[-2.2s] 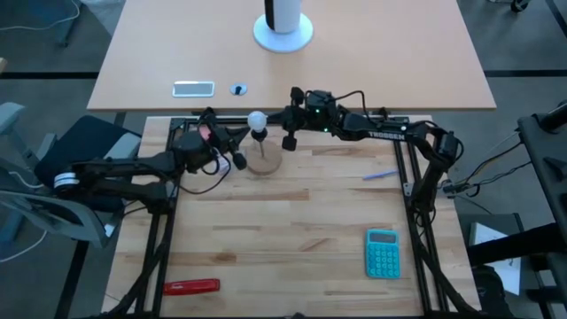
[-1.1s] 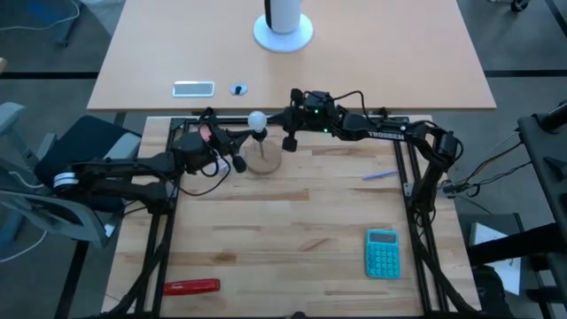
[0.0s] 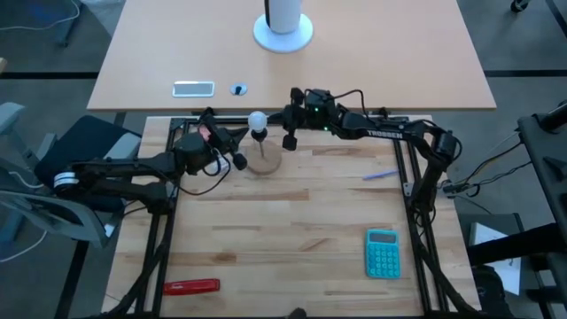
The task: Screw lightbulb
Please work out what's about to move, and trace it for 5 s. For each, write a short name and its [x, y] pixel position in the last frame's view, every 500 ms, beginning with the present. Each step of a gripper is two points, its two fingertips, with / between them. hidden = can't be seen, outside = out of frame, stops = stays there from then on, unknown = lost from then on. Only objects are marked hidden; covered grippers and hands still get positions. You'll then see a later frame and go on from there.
robot's right gripper: [268, 118]/[268, 118] [264, 128]/[264, 128] [267, 121]/[267, 121] [265, 129]/[265, 129] [268, 123]/[268, 123] [264, 125]/[264, 125] [265, 125]/[265, 125] [265, 123]/[265, 122] [267, 125]/[267, 125] [267, 121]/[267, 121] [265, 131]/[265, 131]

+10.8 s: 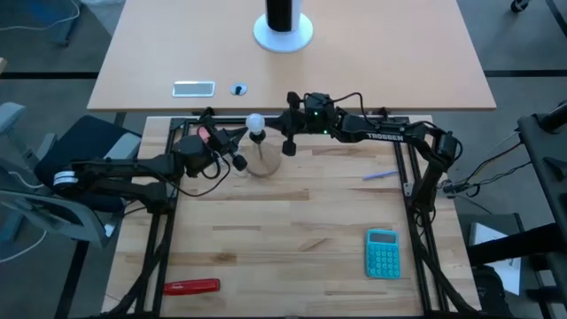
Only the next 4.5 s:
robot's left gripper: [248, 128]/[248, 128] [248, 136]/[248, 136] [240, 117]/[240, 117] [248, 121]/[248, 121] [250, 124]/[250, 124] [250, 126]/[250, 126] [255, 134]/[255, 134] [240, 116]/[240, 116] [251, 119]/[251, 119] [255, 131]/[255, 131]

